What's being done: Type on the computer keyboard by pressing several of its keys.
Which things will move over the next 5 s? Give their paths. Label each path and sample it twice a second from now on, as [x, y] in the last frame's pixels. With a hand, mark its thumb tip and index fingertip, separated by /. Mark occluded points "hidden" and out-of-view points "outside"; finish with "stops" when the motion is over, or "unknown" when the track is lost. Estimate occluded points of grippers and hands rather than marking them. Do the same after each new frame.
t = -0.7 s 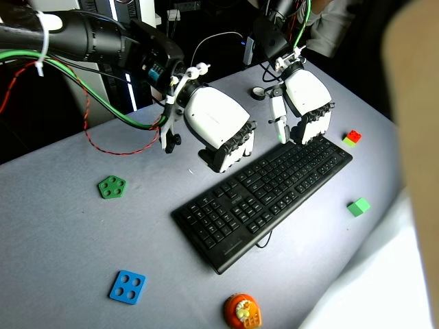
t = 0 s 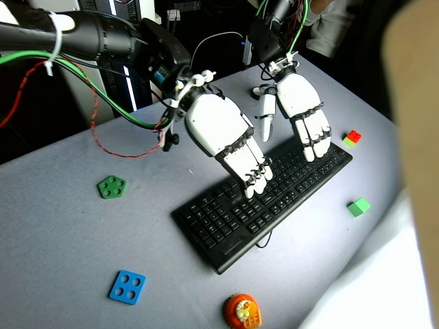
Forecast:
left white robot hand: [246, 150]/[269, 178] [260, 156]/[277, 181] [268, 157]/[283, 181] [271, 157]/[287, 181] [272, 157]/[290, 181] [273, 158]/[293, 182] [267, 157]/[290, 187] [259, 152]/[283, 185] [255, 149]/[279, 182] stops
right white robot hand: [265, 141]/[310, 160] [263, 136]/[301, 161] [266, 134]/[300, 163] [270, 136]/[306, 164] [272, 137]/[308, 162] [275, 137]/[310, 159] [277, 136]/[315, 151] [272, 137]/[310, 153] [273, 144]/[312, 159] [279, 151]/[318, 162] [276, 147]/[324, 158]

